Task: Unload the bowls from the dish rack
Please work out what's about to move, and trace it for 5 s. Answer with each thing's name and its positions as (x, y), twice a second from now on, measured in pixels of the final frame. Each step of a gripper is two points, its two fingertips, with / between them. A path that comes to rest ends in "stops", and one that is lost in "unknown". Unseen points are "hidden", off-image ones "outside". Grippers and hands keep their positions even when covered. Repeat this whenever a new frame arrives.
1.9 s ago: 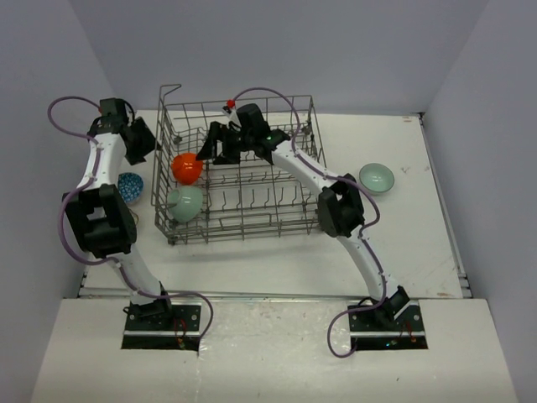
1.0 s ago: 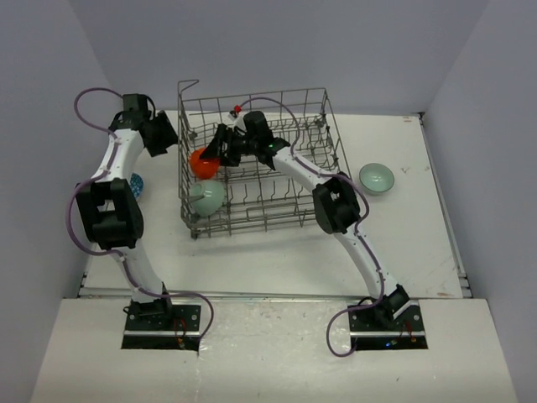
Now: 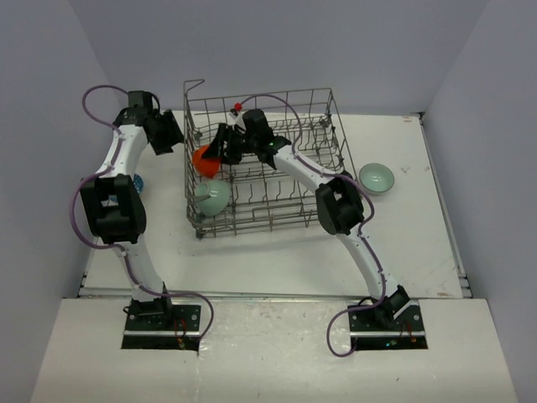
orange bowl: (206, 161) (207, 160) (205, 148) (212, 132) (328, 137) (395, 185) (397, 205) (392, 211) stops
robot's left gripper: (174, 150)/(188, 142) (175, 150)/(188, 142) (176, 149)/(189, 141) (175, 149)/(189, 140) (160, 149)/(176, 140) (149, 137)/(166, 128) (148, 142)/(165, 133) (148, 145)/(165, 136) (151, 158)/(168, 149) (156, 174)/(172, 166) (166, 174)/(181, 166)
robot's right gripper: (203, 158)/(212, 162) (202, 157)/(206, 159) (200, 158)/(200, 159) (198, 130)/(198, 131) (320, 111)/(321, 112) (389, 188)/(390, 189) (380, 206)/(381, 206) (377, 208)/(381, 210) (377, 198)/(391, 204) (306, 121)/(321, 125) (242, 156)/(252, 161)

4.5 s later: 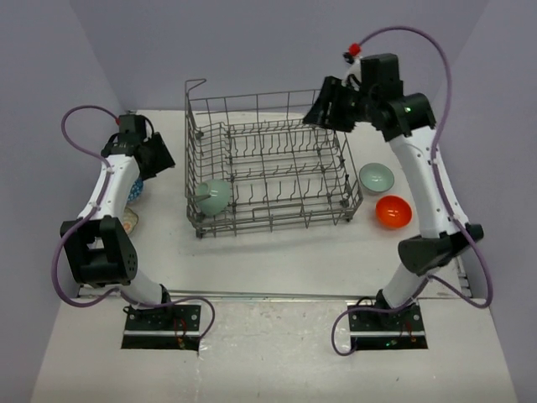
pale green bowl: (212, 197) (212, 197) (212, 197) (211, 196) (211, 196) (210, 195) (207, 193) (206, 190) (208, 187) (216, 154) (301, 134)
robot's left gripper: (156, 174)/(172, 166) (166, 174)/(181, 166) (169, 175)/(184, 167) (172, 179)/(187, 171) (172, 178)/(186, 169) (172, 178)/(186, 169) (171, 177)/(185, 169) (170, 177)/(185, 169) (172, 178)/(186, 169) (172, 179)/(186, 170) (165, 171)/(181, 163)
robot's right gripper: (306, 121)/(321, 125) (242, 156)/(252, 161) (223, 174)/(232, 179) (219, 195)/(230, 199) (218, 197)/(229, 200) (217, 196)/(227, 198) (215, 194)/(220, 195) (206, 191)/(208, 192) (204, 193)/(204, 193) (211, 156)/(212, 156) (287, 108)/(287, 108)

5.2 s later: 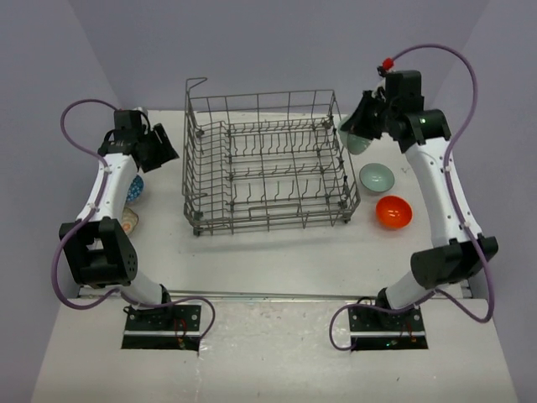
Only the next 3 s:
pale green bowl: (355, 135) (424, 206) (424, 226) stops
robot's left gripper: (161, 164)/(177, 156) (161, 164)/(177, 156) (162, 165)/(178, 156) (162, 165)/(178, 156) (162, 165)/(178, 156) (157, 164)/(177, 154) (146, 159)/(171, 148)
robot's right gripper: (343, 128)/(344, 128) (412, 193)/(412, 194) (410, 218)/(411, 219) (408, 222)/(412, 224) (406, 215)/(417, 221) (394, 180)/(420, 198) (375, 168)/(404, 182)

